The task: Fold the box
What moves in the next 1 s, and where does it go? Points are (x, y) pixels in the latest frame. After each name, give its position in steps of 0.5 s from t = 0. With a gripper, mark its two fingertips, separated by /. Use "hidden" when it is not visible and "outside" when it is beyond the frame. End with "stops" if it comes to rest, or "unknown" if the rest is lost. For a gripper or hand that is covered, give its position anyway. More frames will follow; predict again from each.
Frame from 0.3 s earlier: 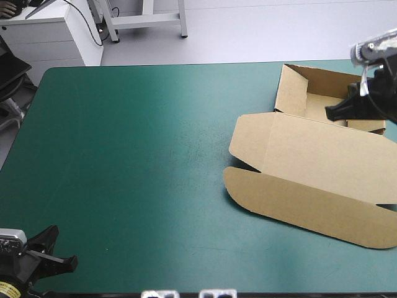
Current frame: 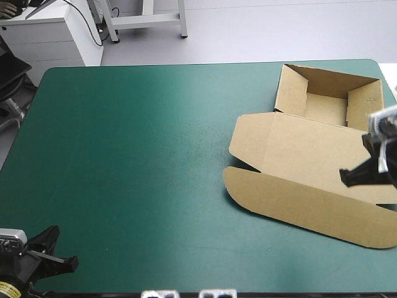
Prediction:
left gripper: (58, 228)/(77, 263) (65, 227)/(83, 262) (78, 226)/(92, 264)
right gripper: (341, 176)/(364, 137) (327, 250)/(348, 205) (315, 263)/(334, 222)

